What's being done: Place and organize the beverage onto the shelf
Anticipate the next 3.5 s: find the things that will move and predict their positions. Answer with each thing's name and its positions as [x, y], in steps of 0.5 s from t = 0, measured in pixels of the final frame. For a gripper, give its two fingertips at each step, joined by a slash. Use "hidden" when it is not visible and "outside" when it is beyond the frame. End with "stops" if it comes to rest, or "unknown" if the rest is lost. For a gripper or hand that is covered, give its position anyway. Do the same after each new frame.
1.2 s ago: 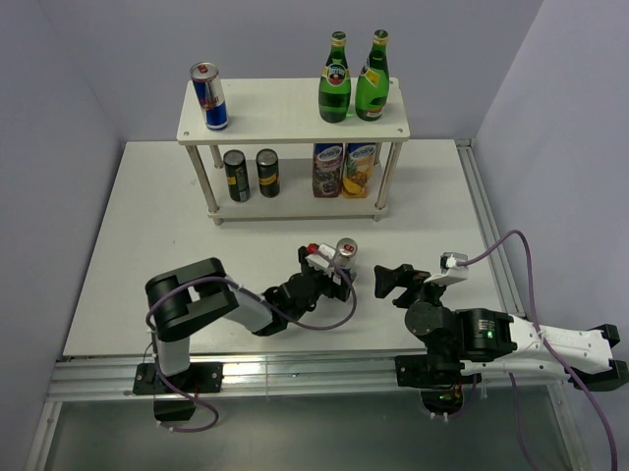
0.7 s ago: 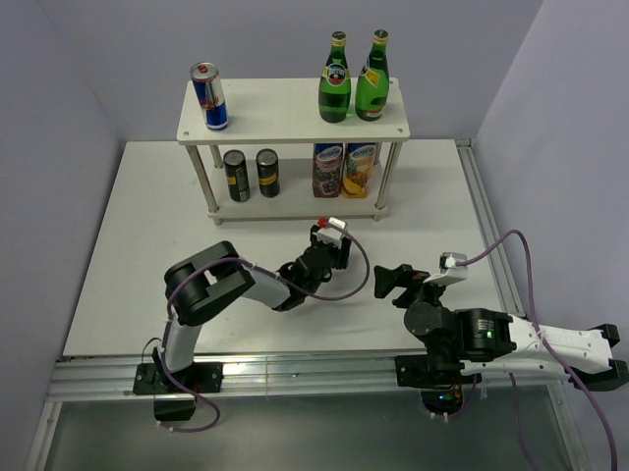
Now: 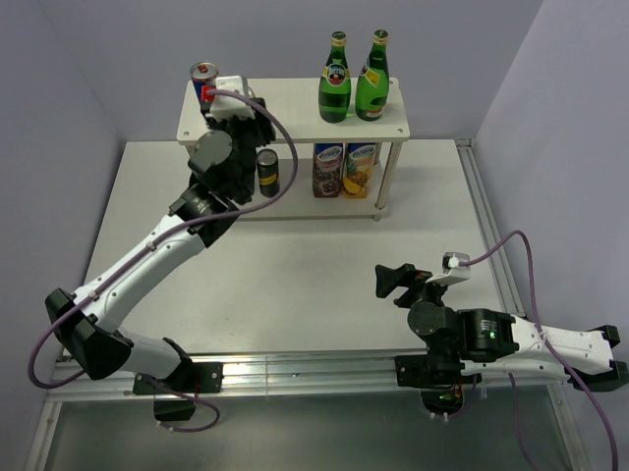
robot's left gripper: [237, 102]/[264, 101] [234, 92]/[259, 92] [227, 88]/[251, 86] [220, 93]/[258, 91] [223, 104]/[263, 102] [229, 142]/[270, 142] [201, 187]/[245, 187] [169, 199]/[214, 198]
robot's right gripper: [378, 265]/[409, 271] [378, 265]/[409, 271] [378, 265]/[409, 271] [378, 265]/[409, 271] [378, 265]/[409, 271] [379, 265]/[409, 270] [404, 209]/[439, 213] [417, 191]/[457, 193]

